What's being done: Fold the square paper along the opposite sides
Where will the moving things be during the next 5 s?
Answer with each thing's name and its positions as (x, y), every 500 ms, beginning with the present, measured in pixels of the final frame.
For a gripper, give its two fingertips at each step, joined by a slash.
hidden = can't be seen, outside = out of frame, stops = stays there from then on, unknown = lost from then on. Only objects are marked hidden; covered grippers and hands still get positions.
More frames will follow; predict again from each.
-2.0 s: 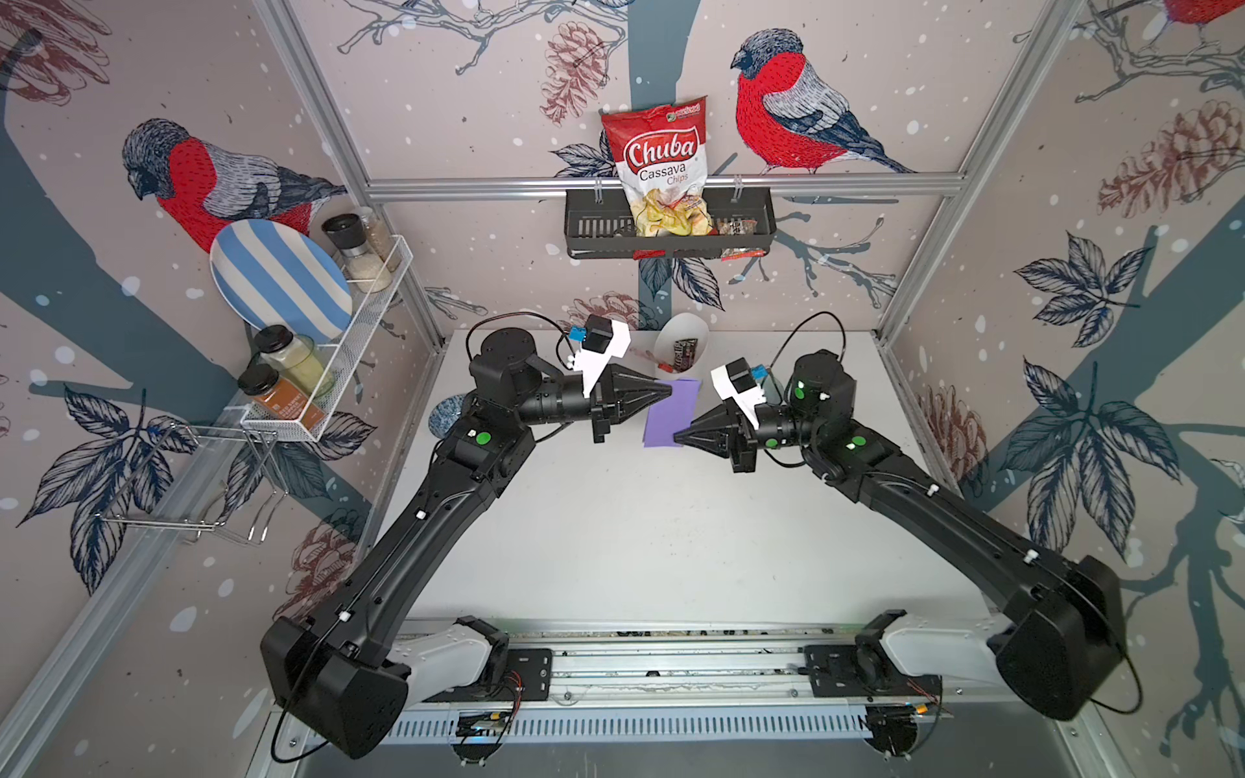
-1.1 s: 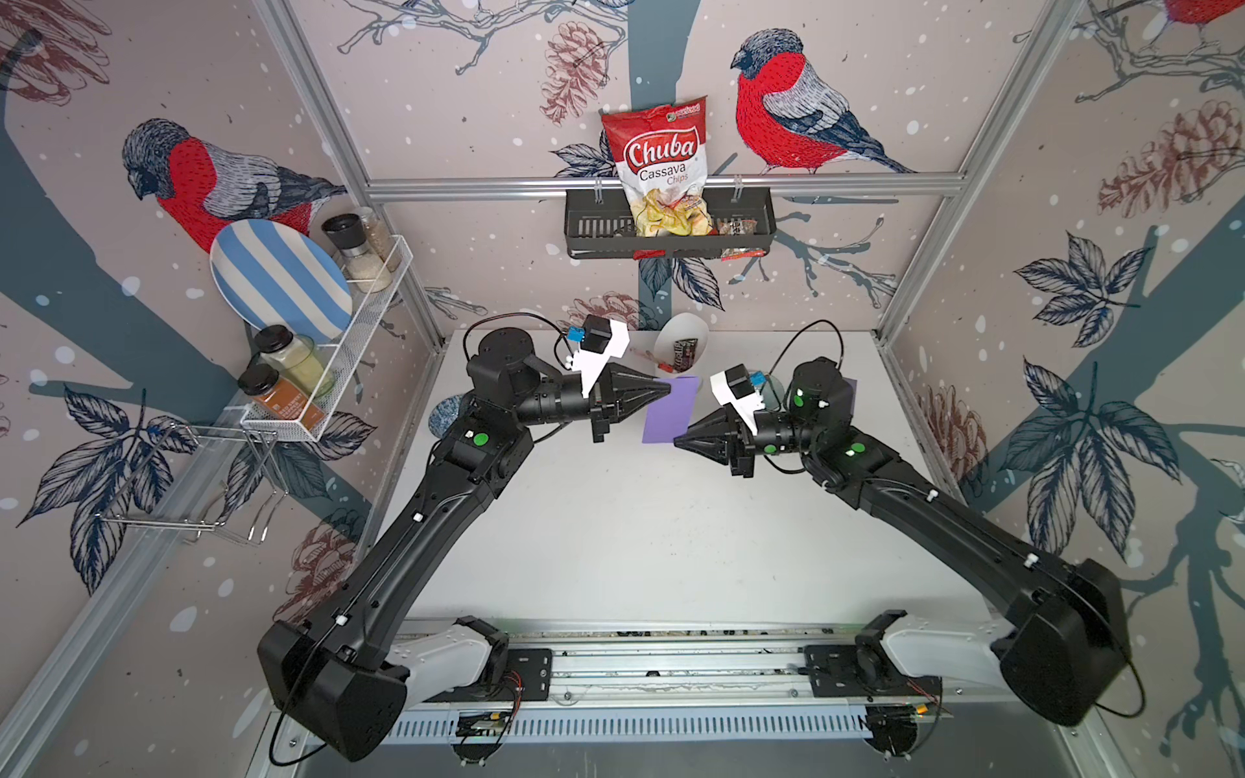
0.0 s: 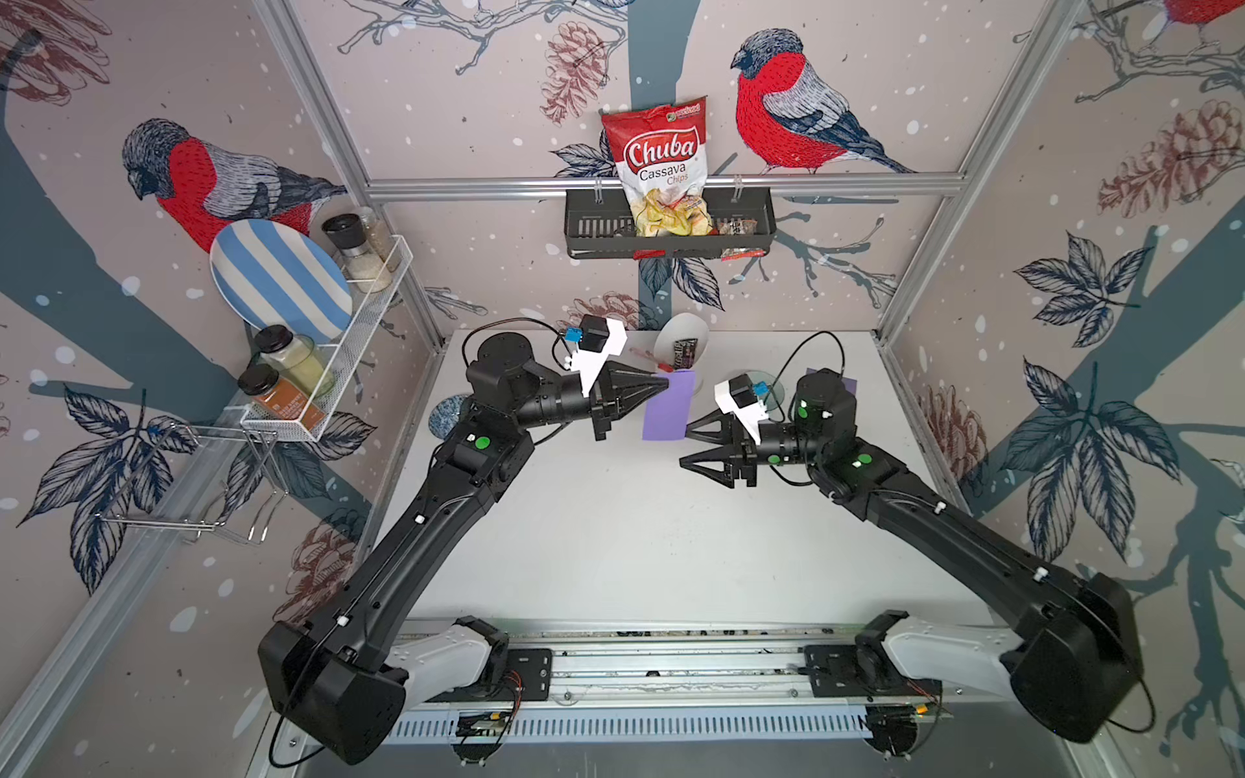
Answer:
folded purple paper: (667, 405) (658, 435) (654, 469) (650, 484) stops
purple square paper: (827, 391) (827, 391) (827, 391) (827, 391) (827, 391) (827, 391) (827, 391) (828, 390) (811, 411) (765, 443) (721, 467)
robot's left gripper: (667, 381)/(667, 382) (650, 410)/(651, 410) (653, 450)/(654, 450) (645, 463)/(646, 463) (618, 457)/(651, 457) (608, 404)/(648, 407) (623, 400)/(625, 401) (628, 402)/(629, 402) (631, 404)/(631, 404) stops
robot's right gripper: (681, 461)/(682, 432) (742, 407)/(782, 388) (771, 384)/(812, 380) (764, 383)/(803, 380) (758, 387)/(797, 383) (810, 366)/(825, 370) (835, 385)/(835, 385) (838, 387)/(839, 387) (818, 411)/(819, 411) (788, 452)/(788, 452) (724, 461)/(725, 461)

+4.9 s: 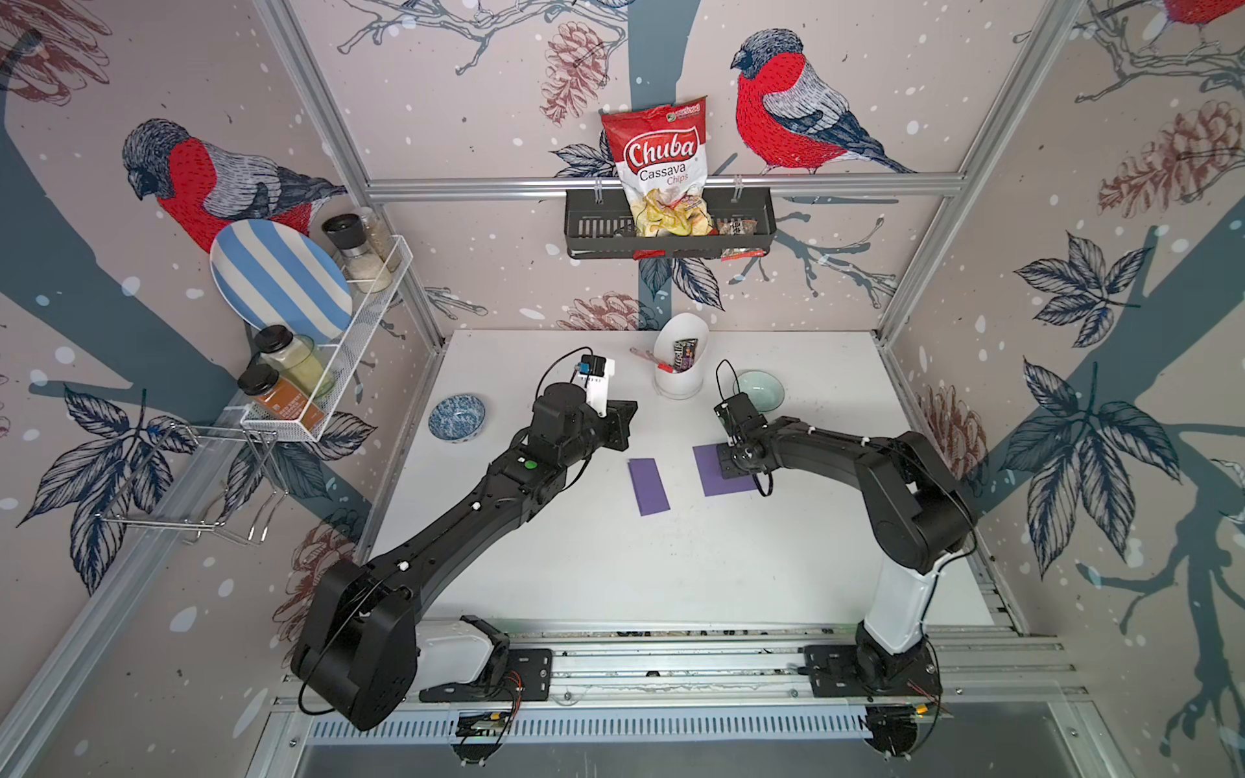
purple square paper: (724, 467) (714, 467) (710, 467) (711, 466) (713, 465) (714, 465) (712, 466) (707, 470) (709, 461) (711, 416) (706, 384)
robot's left gripper: (636, 405)/(637, 405) (656, 427)/(657, 427) (692, 452)/(693, 452) (694, 455)/(695, 455) (689, 463)/(689, 463) (688, 463)/(689, 463) (688, 463)/(689, 463) (686, 460)/(687, 460) (698, 406)/(699, 406) (649, 330)/(691, 344) (669, 349)/(684, 393)
robot's right gripper: (734, 465)/(735, 465) (713, 433)/(730, 430) (731, 444)/(755, 444) (722, 456)/(746, 456) (719, 458)/(744, 457) (713, 456)/(737, 454) (707, 459)/(728, 458) (708, 465)/(719, 464) (712, 456)/(718, 456) (740, 391)/(746, 389) (719, 374)/(721, 369)

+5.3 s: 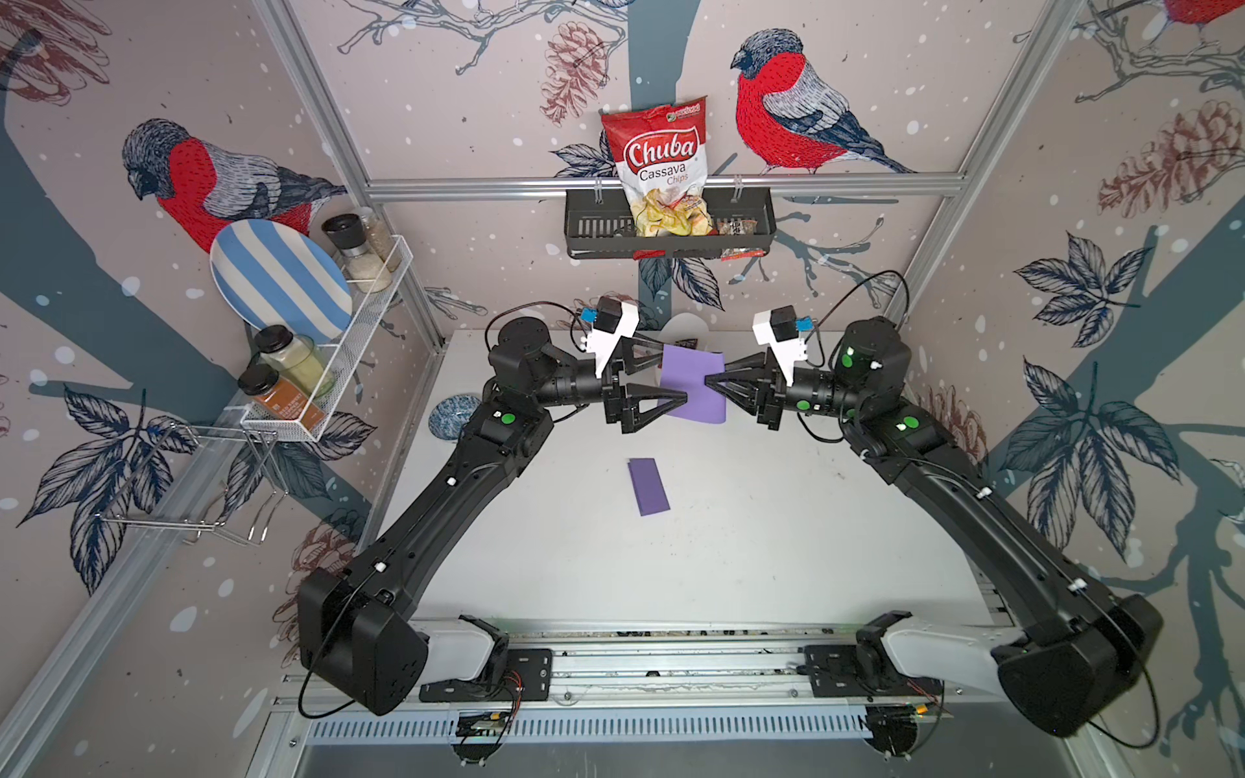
robot's left gripper: (676, 352)/(685, 395) (679, 366)/(682, 377) (680, 373)/(680, 374) (677, 373)/(677, 374) (675, 377)/(676, 377) (676, 376)/(677, 377) (674, 370)/(674, 371) (673, 369)/(673, 369) (673, 369)/(673, 370) (673, 372)/(673, 373) (675, 379)/(675, 380)
robot's right gripper: (706, 380)/(708, 373) (702, 385)/(703, 378) (702, 384)/(703, 377) (702, 381)/(715, 358) (737, 356)/(755, 344) (725, 388)/(732, 365) (713, 409)/(716, 381) (699, 413)/(701, 384) (684, 413)/(685, 385) (674, 414)/(675, 386) (672, 411)/(673, 388)

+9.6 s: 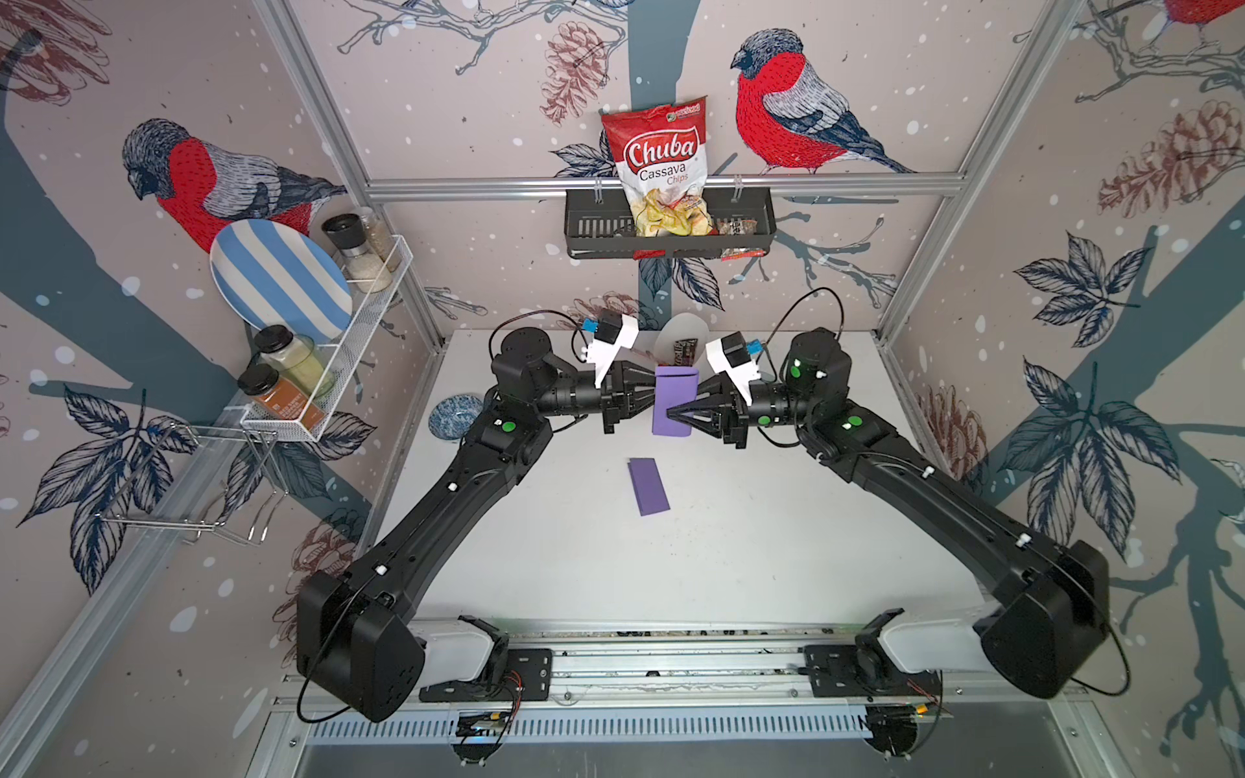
robot's left gripper: (678, 385)/(678, 386) (678, 385)/(678, 386) (678, 385)/(678, 386) (678, 385)/(678, 386) (678, 385)/(678, 386) (678, 385)/(678, 386) (678, 385)/(678, 386) (678, 386)/(678, 387) (675, 375)/(678, 385) (662, 345)/(669, 403) (666, 379)/(663, 437)

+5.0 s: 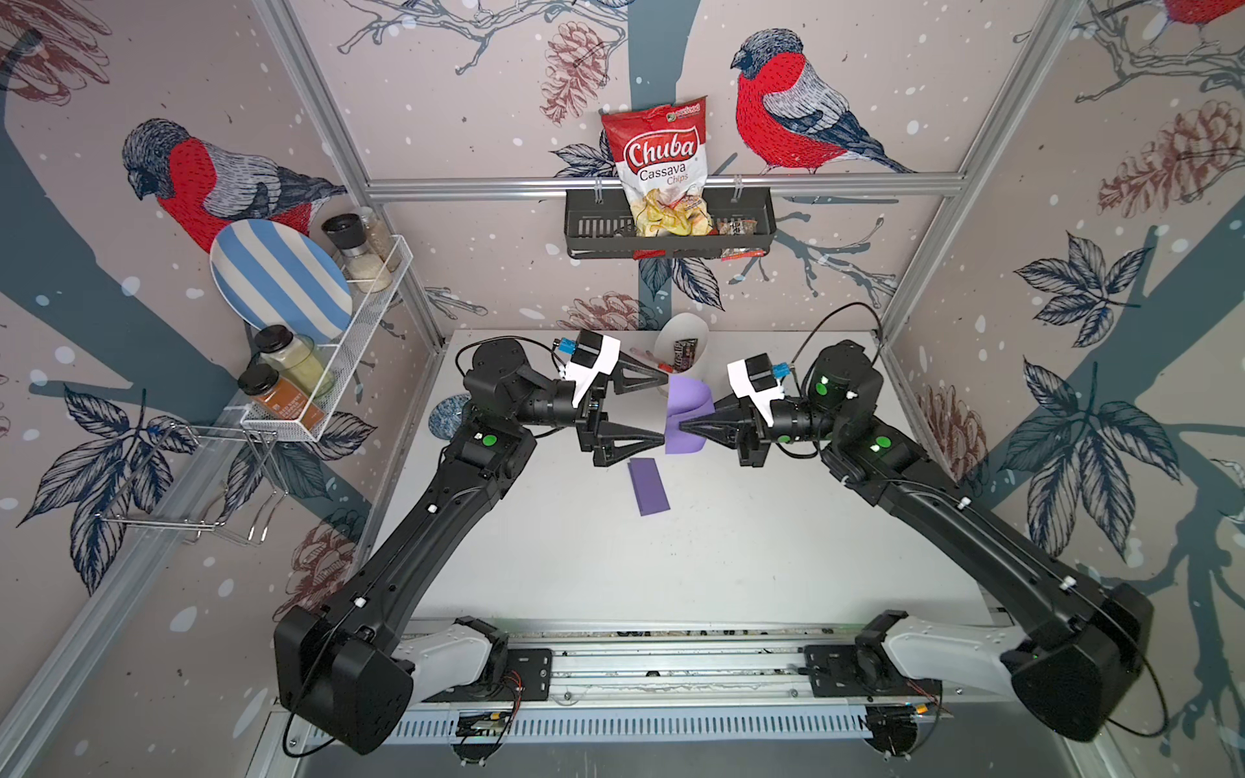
robot's left gripper: (666, 379)/(663, 437) (671, 374)/(667, 423) (670, 385)/(670, 400) (670, 385)/(670, 388) stops
robot's right gripper: (681, 424)/(681, 423) (671, 419)/(671, 418) (664, 408)/(664, 408) (663, 408)/(663, 408) (663, 408)/(663, 407) (665, 414)/(663, 394) (670, 401)/(670, 387) (674, 397)/(674, 396) (675, 391)/(675, 376) stops

